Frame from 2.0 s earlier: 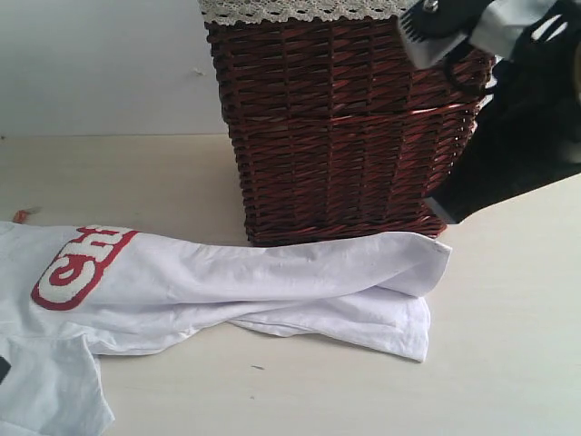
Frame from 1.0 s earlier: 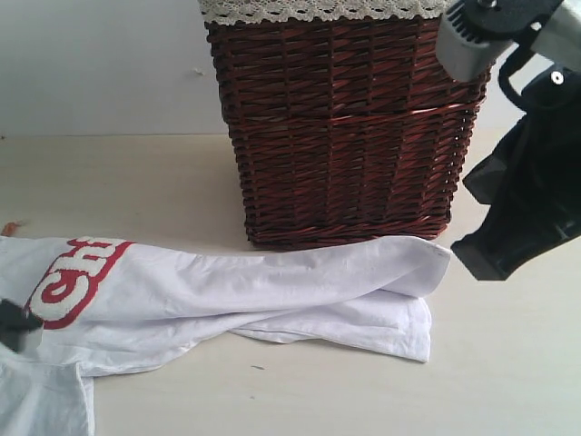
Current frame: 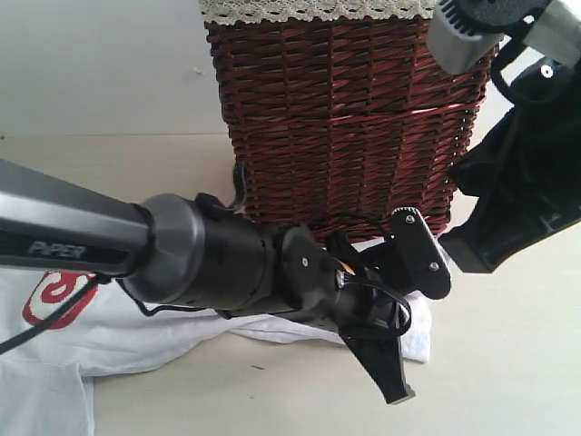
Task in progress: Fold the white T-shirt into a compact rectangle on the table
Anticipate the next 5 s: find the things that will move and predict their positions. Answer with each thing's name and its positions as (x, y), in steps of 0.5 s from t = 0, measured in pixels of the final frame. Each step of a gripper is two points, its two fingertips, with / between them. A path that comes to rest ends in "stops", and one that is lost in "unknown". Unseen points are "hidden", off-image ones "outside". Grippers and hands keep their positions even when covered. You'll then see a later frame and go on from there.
white T-shirt with red lettering: (172, 311) (172, 311) (172, 311) (184, 324) (195, 338) (200, 343) (200, 343) (200, 343) (207, 340) (222, 333) (227, 332)
robot's left gripper: (408, 328)/(409, 329) (394, 377)/(394, 377) (392, 310)/(392, 310) (382, 390)/(382, 391) outside (310, 324)/(310, 324) (130, 230)/(131, 230) (18, 268)/(19, 268) (7, 288)/(8, 288) (5, 312)/(5, 312) (50, 253)/(51, 253)
robot's right gripper: (505, 151)/(505, 151) (503, 153)/(503, 153) (502, 154)/(502, 153) (501, 155)/(501, 154) (498, 158)/(499, 157) (495, 179)/(495, 179) (399, 296)/(400, 296) (404, 325)/(404, 325) (426, 330)/(426, 330) (464, 310)/(464, 310) (434, 236)/(434, 235)

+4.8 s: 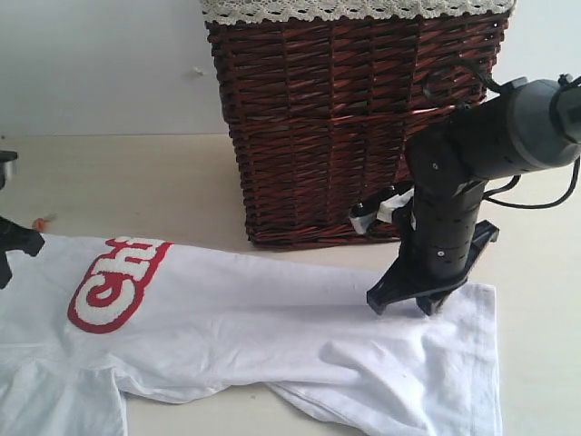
white T-shirt with red lettering: (227, 332) (227, 332) (227, 332) (228, 332) (231, 339) (227, 367) (229, 365) stops
robot's left gripper: (13, 279)/(14, 279) (97, 290)/(98, 290) outside outside outside outside (126, 300)/(103, 354) (112, 305)/(109, 320) (89, 325)/(84, 352) (113, 324)/(113, 326) (116, 284)/(116, 284)
robot's right gripper: (460, 292)/(460, 291) (446, 159)/(446, 159) (500, 204)/(500, 203) (492, 193)/(492, 193) (487, 192)/(488, 192) (487, 192)/(487, 192) (482, 194)/(483, 194) (479, 195)/(480, 195) stops

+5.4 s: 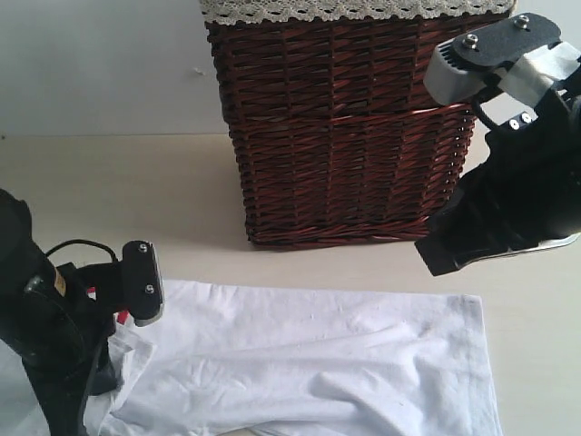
white T-shirt with red lettering: (231, 362) (237, 357) (238, 356) (238, 355) (239, 353) (237, 347) (236, 344) (245, 352) (254, 360) stops
robot's left gripper: (111, 391)/(111, 392) (137, 381)/(137, 382) (136, 272)/(136, 272) (155, 302)/(156, 303) (130, 270)/(130, 271) (107, 290)/(108, 290) (184, 288)/(185, 289) (280, 388)/(280, 389) (364, 391)/(364, 391) outside outside
robot's right gripper: (477, 204)/(477, 204) (474, 206)/(475, 206) (474, 207)/(474, 207) (472, 208)/(472, 208) (472, 209)/(472, 208) (463, 211)/(463, 211) (462, 212)/(462, 211) (461, 212)/(462, 212) (462, 212)/(462, 212) (464, 218)/(465, 218) (466, 216)/(466, 216)

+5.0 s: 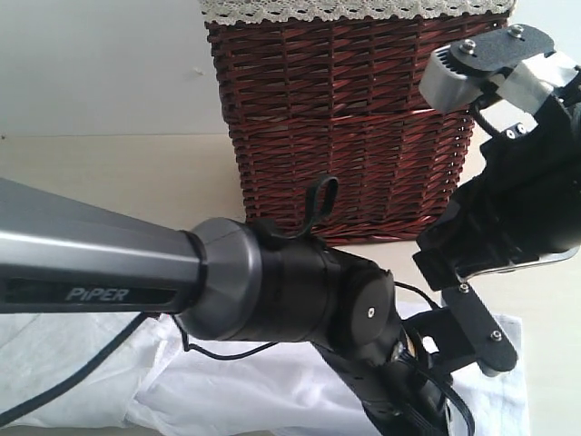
white T-shirt with red lettering: (254, 360) (261, 363) (268, 363) (271, 363) (271, 363) (281, 365) (282, 380) (262, 386) (259, 389) stops
robot's left gripper: outside outside outside (434, 425)/(434, 426) (266, 384)/(266, 385) (161, 337)/(161, 338) (152, 349)/(153, 350) (87, 343)/(88, 343) outside outside outside
robot's right gripper: (466, 216)/(466, 216) (473, 206)/(474, 206) (475, 195)/(475, 194) (487, 175)/(488, 174) outside outside outside outside outside outside outside

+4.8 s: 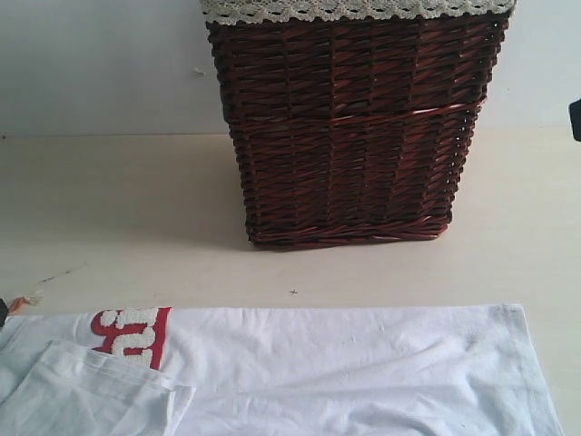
white T-shirt with red lettering: (259, 389) (251, 390) (207, 364) (177, 336) (244, 362) (257, 372) stops
robot's left gripper: outside outside outside (52, 165)/(63, 166) (274, 302)/(310, 323) (239, 237)/(272, 263) (206, 118)/(207, 119) (97, 192)/(98, 193) outside outside outside

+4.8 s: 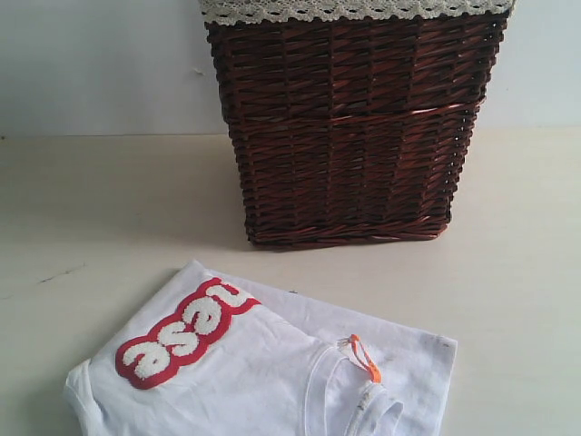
robot's right gripper: outside outside outside outside outside outside outside outside outside (470, 209)/(525, 221) (417, 368)/(470, 377)

